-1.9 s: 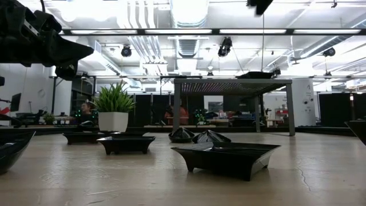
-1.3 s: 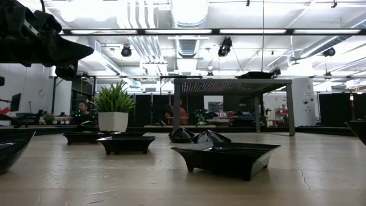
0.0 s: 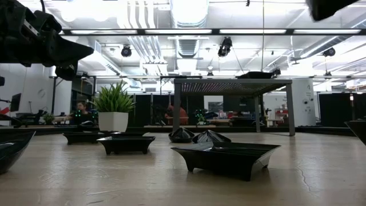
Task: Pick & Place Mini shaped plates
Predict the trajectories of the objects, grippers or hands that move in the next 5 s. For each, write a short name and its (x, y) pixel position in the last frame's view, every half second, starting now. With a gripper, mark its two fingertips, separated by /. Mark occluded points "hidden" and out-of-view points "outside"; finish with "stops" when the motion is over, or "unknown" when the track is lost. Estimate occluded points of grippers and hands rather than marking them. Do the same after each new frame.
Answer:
black square bowl: (364, 134) (344, 89) (325, 44) (264, 31) (256, 39) (254, 50) (251, 62) (250, 67) (252, 69) (254, 70) (255, 71)
robot's right gripper: outside outside (346, 40)/(346, 40) (252, 26)/(252, 26) (241, 26)/(241, 26) (244, 48)/(244, 48) (242, 61)/(242, 61) (242, 66)/(242, 66) (240, 67)/(244, 66) (239, 67)/(246, 65) (243, 70)/(247, 69)

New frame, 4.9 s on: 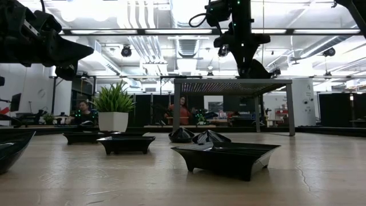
robot's left gripper: (90, 53)/(90, 53) (90, 53)/(90, 53) (90, 53)/(90, 53) (90, 53)/(90, 53) (90, 52)/(90, 51) (91, 34)/(91, 33) (91, 32)/(90, 28) (90, 7)/outside (93, 5)/outside outside outside
robot's right gripper: (241, 69)/(246, 68) (245, 70)/(245, 70) (243, 67)/(243, 67) (224, 52)/(224, 52) (177, 17)/(177, 17) (166, 17)/(166, 17) (180, 15)/(180, 15) (205, 20)/(205, 20) (242, 43)/(243, 44) (230, 99)/(250, 107) (220, 118)/(234, 124)

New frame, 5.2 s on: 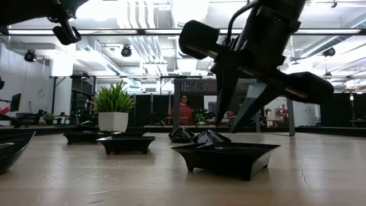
black teardrop dish: (211, 138) (211, 138) (211, 138) (209, 132) (195, 87) (201, 42) (214, 53) (226, 70) (226, 76) (226, 77) hidden
robot's right gripper: (219, 126)/(231, 131) (228, 138)/(238, 142) (219, 139)/(229, 143) (224, 144)/(224, 144) (202, 87)/(202, 88) (210, 47)/(211, 47) (219, 56)/(219, 56) (228, 69)/(228, 69) (228, 76)/(228, 76) (231, 80)/(231, 80) (229, 80)/(231, 81)

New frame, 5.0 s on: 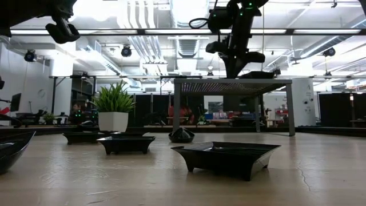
black footed square plate: (226, 158) (226, 158) (226, 158) (226, 158) (226, 158) (226, 158) (226, 158) (226, 158) (227, 158) (214, 112) (170, 39)
robot's left gripper: outside outside (94, 1)/outside (94, 0)/outside outside (92, 0)/outside (92, 1)/outside (93, 1)/outside (93, 1)/outside outside outside
robot's right gripper: (229, 80)/(231, 81) (228, 70)/(233, 72) (213, 43)/(217, 45) (201, 25)/(204, 28) (192, 35)/(196, 38) (218, 45)/(225, 53) (239, 104)/(249, 117) (236, 147)/(244, 153) (241, 158)/(243, 159) (225, 120)/(225, 120) (176, 42)/(176, 43)

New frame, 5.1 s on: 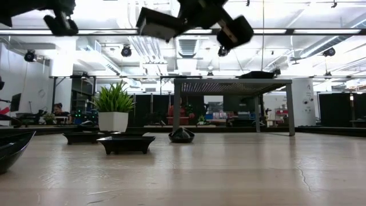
black footed square plate: (161, 25) (163, 28) (166, 31) (168, 33) (167, 31) (167, 31) (170, 35) (178, 45) (187, 55) (195, 67) (198, 76)
robot's left gripper: outside (117, 19)/(119, 9) (141, 27)/(144, 19) (152, 31)/(156, 23) (155, 32)/(159, 24) (156, 27)/(157, 26) (157, 26)/(157, 26) (160, 27)/(160, 27) (174, 51)/(174, 51) (190, 65)/(190, 65) (188, 73)/(188, 72)
robot's right gripper: (173, 35)/(173, 35) (175, 43)/(176, 43) (175, 34)/(175, 34) (179, 38)/(179, 38) (175, 35)/(175, 35) (175, 34)/(175, 35) (175, 32)/(175, 32) (180, 6)/(189, 15) outside outside outside

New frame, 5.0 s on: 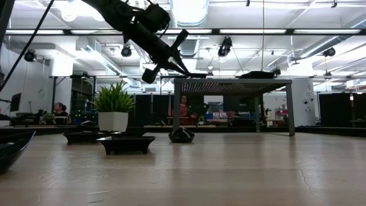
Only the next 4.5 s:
robot's left gripper: (188, 73)/(188, 72) (187, 73)/(190, 69) (183, 48)/(185, 44) (164, 44)/(167, 40) (150, 44)/(154, 40) (141, 48)/(145, 45) (140, 49)/(144, 45) (134, 52)/(138, 49) (122, 64)/(127, 62) (110, 72)/(115, 70)

